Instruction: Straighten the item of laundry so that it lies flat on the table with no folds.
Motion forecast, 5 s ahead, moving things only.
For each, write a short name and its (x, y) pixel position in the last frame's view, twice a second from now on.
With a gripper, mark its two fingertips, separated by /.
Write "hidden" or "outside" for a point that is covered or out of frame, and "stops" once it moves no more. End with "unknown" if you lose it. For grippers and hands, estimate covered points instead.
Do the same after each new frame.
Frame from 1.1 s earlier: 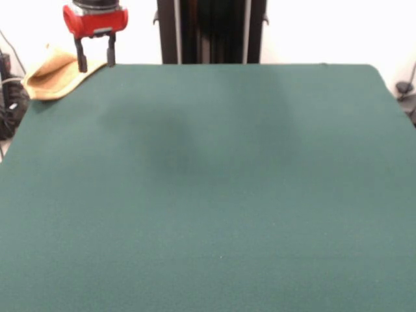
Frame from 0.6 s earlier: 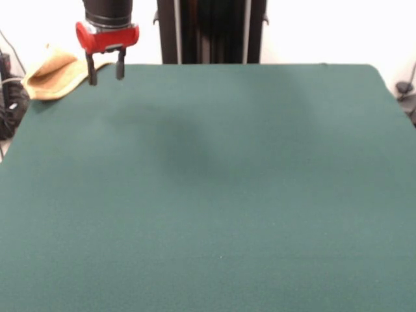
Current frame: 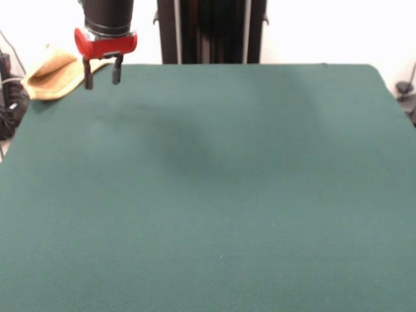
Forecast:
gripper: (114, 80)/(94, 84) (107, 81)/(87, 85) (101, 82)/(82, 87) (99, 81)/(80, 86) (85, 75)/(65, 79) (73, 66)/(52, 70) (68, 65)/(47, 69) (62, 77)/(41, 82) (62, 92)/(43, 99) (68, 96)/(51, 104) (69, 95)/(52, 104)

